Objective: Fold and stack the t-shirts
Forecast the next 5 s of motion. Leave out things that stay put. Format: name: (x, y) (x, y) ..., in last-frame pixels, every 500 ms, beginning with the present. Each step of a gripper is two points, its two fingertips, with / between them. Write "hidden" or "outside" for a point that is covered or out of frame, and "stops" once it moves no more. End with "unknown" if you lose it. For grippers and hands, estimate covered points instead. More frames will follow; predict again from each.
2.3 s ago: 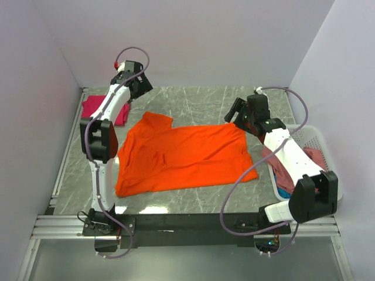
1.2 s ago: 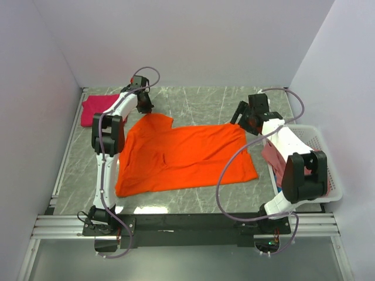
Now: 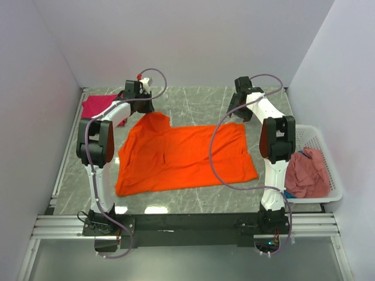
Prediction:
orange t-shirt: (182, 156) (182, 156) (182, 156) (182, 157) (183, 160) (183, 164) stops
robot's left gripper: (154, 110)/(154, 110) (156, 112)/(156, 112) (156, 116)/(156, 116) (154, 119)/(154, 119) (155, 131)/(155, 131) (145, 133)/(145, 133) (140, 136)/(140, 136) (137, 159)/(143, 156) (134, 153)/(150, 143) (149, 150)/(165, 146) (154, 156)/(154, 156)
robot's right gripper: (232, 117)/(243, 121) (230, 122)/(240, 125) (233, 126)/(233, 126) (232, 126)/(232, 126) (233, 130)/(233, 130) (236, 133)/(236, 133) (238, 138)/(238, 138) (237, 150)/(240, 150) (230, 141)/(242, 145) (226, 139)/(239, 143) (226, 140)/(239, 143)

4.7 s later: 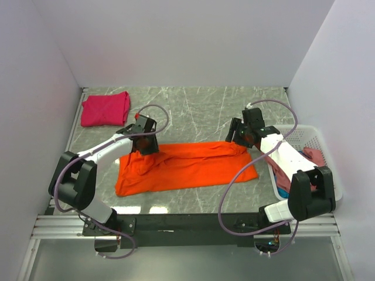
robot's left gripper: (152, 153)/(158, 151) (156, 158)/(156, 158) (163, 166)/(163, 166) (154, 168)/(174, 167) (156, 164)/(175, 160) (154, 180)/(174, 178) (138, 157)/(154, 147) (137, 156)/(152, 145) (134, 155)/(148, 143) (133, 154)/(148, 142) (131, 151)/(146, 140)
robot's right gripper: (226, 140)/(239, 143) (226, 141)/(238, 144) (227, 146)/(239, 149) (226, 145)/(239, 149) (225, 144)/(237, 148) (226, 144)/(238, 148) (219, 142)/(232, 145) (226, 152)/(239, 155) (235, 152)/(249, 155) (219, 146)/(231, 149) (234, 151)/(247, 155)

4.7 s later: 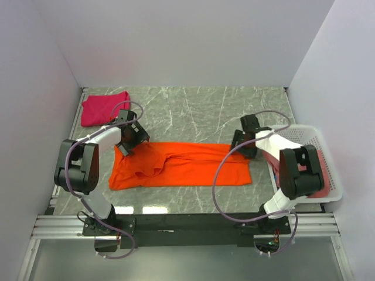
orange t-shirt: (179, 165) (178, 164) (178, 163) (182, 156) (184, 150) stops
robot's left gripper: (133, 153)/(147, 141) (131, 151)/(146, 140) (133, 154)/(148, 143) (175, 114)/(190, 108) (192, 106)/(205, 99) (193, 96)/(207, 89) (171, 118)/(188, 112) (157, 182)/(173, 175) (156, 204)/(169, 199) (158, 207)/(167, 203) (158, 205)/(164, 202)
robot's right gripper: (232, 153)/(244, 157) (227, 145)/(240, 148) (216, 152)/(229, 154) (202, 181)/(214, 180) (178, 208)/(185, 200) (179, 192)/(188, 184) (201, 198)/(210, 195) (200, 196)/(207, 193) (202, 198)/(203, 198) (201, 202)/(201, 202) (202, 203)/(202, 203)

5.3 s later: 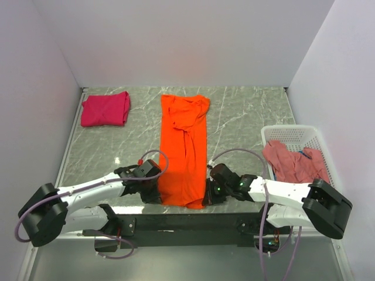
orange t-shirt: (184, 150) (184, 137) (184, 128) (184, 126) (184, 126) (184, 126) (184, 127) (183, 128) (177, 128) (175, 131) (175, 131)
robot's left gripper: (161, 201)/(161, 201) (165, 163)/(165, 163) (167, 130)/(167, 130) (166, 126)/(170, 124) (154, 134)/(170, 126) (167, 147)/(183, 142) (170, 152)/(185, 149) (169, 153)/(184, 150) (167, 154)/(183, 152) (157, 158)/(174, 153) (148, 164)/(159, 159)
robot's right gripper: (202, 204)/(202, 204) (200, 162)/(200, 162) (203, 129)/(203, 129) (199, 124)/(204, 124) (190, 133)/(202, 132) (180, 133)/(192, 132) (181, 127)/(192, 127) (182, 138)/(193, 138) (177, 113)/(189, 115) (190, 109)/(202, 111) (197, 157)/(202, 158)

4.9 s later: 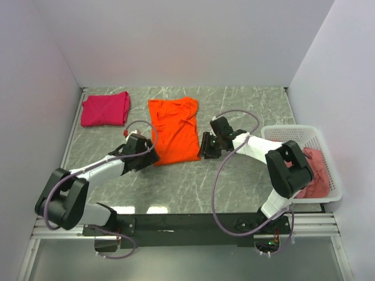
orange t-shirt: (175, 131) (175, 131) (176, 144) (178, 137) (178, 133) (178, 128) (178, 127) (178, 128) (177, 128) (176, 128) (164, 123)
robot's left gripper: (146, 165)/(159, 158) (157, 162)/(157, 162) (153, 174)/(153, 174) (151, 146)/(151, 146) (153, 111)/(153, 111) (156, 106)/(156, 106) (147, 115)/(162, 107) (147, 124)/(162, 115) (150, 132)/(165, 124) (162, 128)/(164, 128) (146, 114)/(146, 114)
robot's right gripper: (198, 156)/(204, 157) (196, 160)/(198, 161) (198, 177)/(198, 177) (203, 148)/(203, 148) (204, 118)/(204, 118) (200, 112)/(200, 112) (198, 113)/(208, 117) (181, 134)/(190, 138) (184, 135)/(194, 138) (201, 131)/(211, 135) (221, 130)/(232, 134)

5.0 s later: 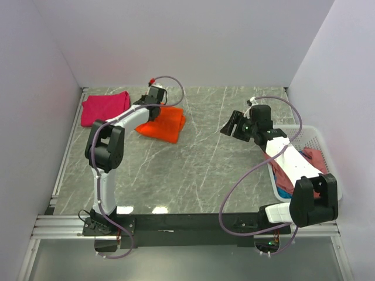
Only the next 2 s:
orange t-shirt: (162, 122) (136, 109) (120, 97) (113, 97) (108, 106)
robot's left gripper: (145, 112)/(145, 112) (119, 95)/(119, 95) (115, 83)/(115, 83) (104, 82)/(104, 82) (83, 101)/(94, 100)
robot's right gripper: (221, 130)/(232, 134) (226, 131)/(237, 135) (228, 131)/(239, 135) (229, 131)/(241, 135) (232, 133)/(243, 137)

